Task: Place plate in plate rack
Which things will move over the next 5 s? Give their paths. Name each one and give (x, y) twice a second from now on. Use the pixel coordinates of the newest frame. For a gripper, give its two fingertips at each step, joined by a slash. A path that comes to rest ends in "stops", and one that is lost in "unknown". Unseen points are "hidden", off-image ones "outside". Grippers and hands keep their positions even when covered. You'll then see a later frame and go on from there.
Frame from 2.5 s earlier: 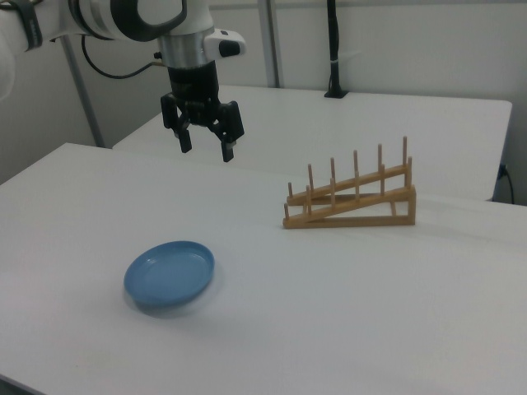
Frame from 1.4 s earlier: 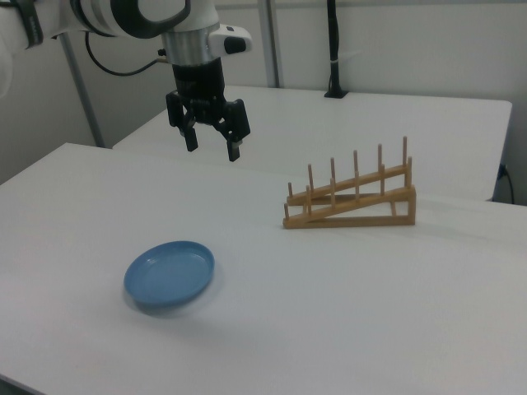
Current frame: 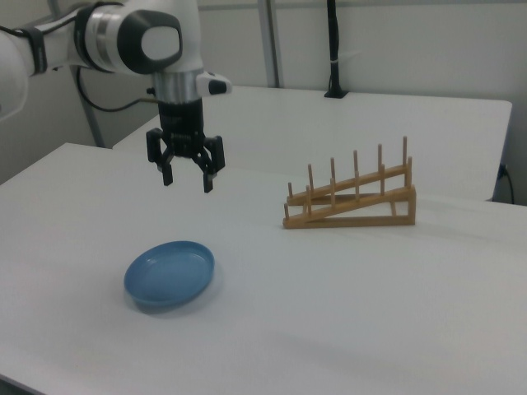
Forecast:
blue plate: (170, 274) (170, 274) (170, 274) (170, 274) (170, 273) (170, 270) (182, 256) (204, 230) (239, 189) (291, 140) (334, 114)
gripper: (208, 191)/(172, 185) (218, 224)/(188, 220) (226, 247)/(201, 244) (226, 266)/(204, 263) (220, 273)/(203, 271) (216, 274)/(210, 273) (216, 267)/(212, 267) (226, 235)/(223, 235) (271, 173)/(269, 174) (308, 113)/(306, 114) (364, 101)/(362, 102)

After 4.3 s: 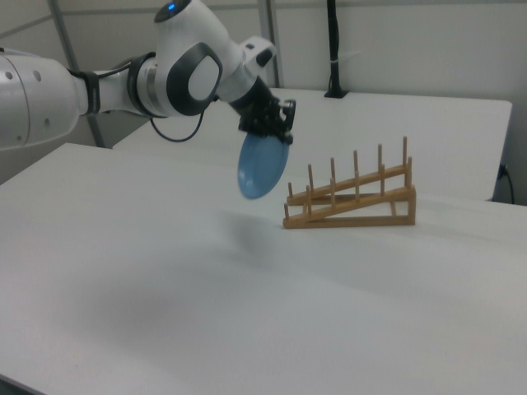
blue plate: (264, 159) (318, 121) (340, 118) (353, 125) (366, 132) (369, 135) (369, 137) (369, 143) (370, 150) (372, 154) (373, 156)
gripper: (292, 140)/(290, 141) (337, 95)/(334, 96) (374, 103)/(372, 103) (384, 108)/(382, 109) (384, 120)/(382, 121) (386, 118)/(384, 119) (382, 123)/(381, 124) (381, 131)/(380, 132) (380, 140)/(378, 140) (382, 138)/(374, 141) (380, 132)/(368, 137)

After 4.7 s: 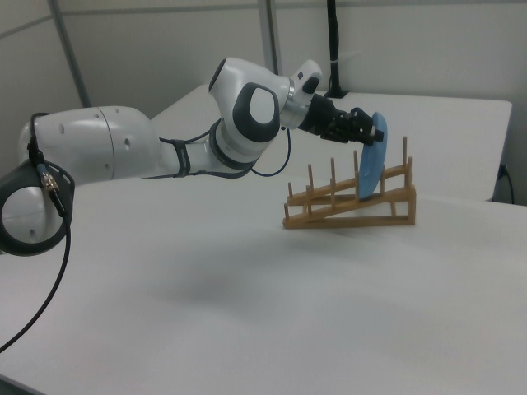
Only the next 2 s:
gripper: (382, 138)/(373, 142) (357, 110)/(340, 114) (287, 121)/(266, 115) (224, 175)/(198, 166) (210, 177)/(178, 167)

